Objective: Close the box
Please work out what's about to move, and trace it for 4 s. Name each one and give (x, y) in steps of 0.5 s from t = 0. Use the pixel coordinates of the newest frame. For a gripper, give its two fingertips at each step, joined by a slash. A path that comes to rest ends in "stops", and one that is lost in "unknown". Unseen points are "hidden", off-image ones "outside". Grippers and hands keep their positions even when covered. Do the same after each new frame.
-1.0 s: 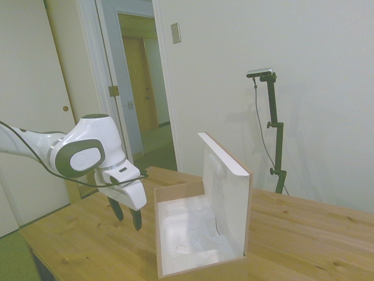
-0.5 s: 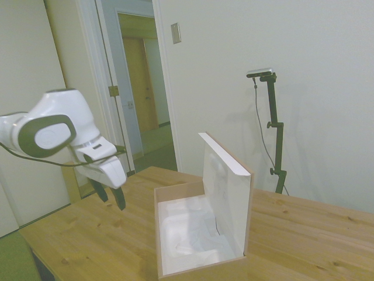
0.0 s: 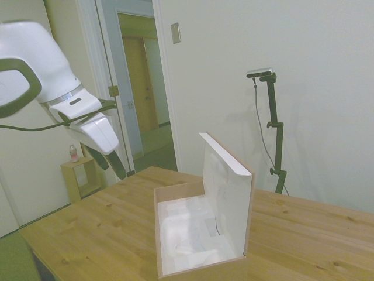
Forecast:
cardboard box with hinged lid: (208, 215) (210, 215) (213, 216) (218, 217) (223, 219) stops
gripper: (124, 178)/(109, 168) (131, 128)/(113, 121) (184, 99)/(166, 93) (239, 101)/(218, 93) (279, 116)/(256, 108) (327, 141)/(300, 130) (338, 156)/(310, 144) (332, 176)/(305, 162) (304, 184)/(282, 171)

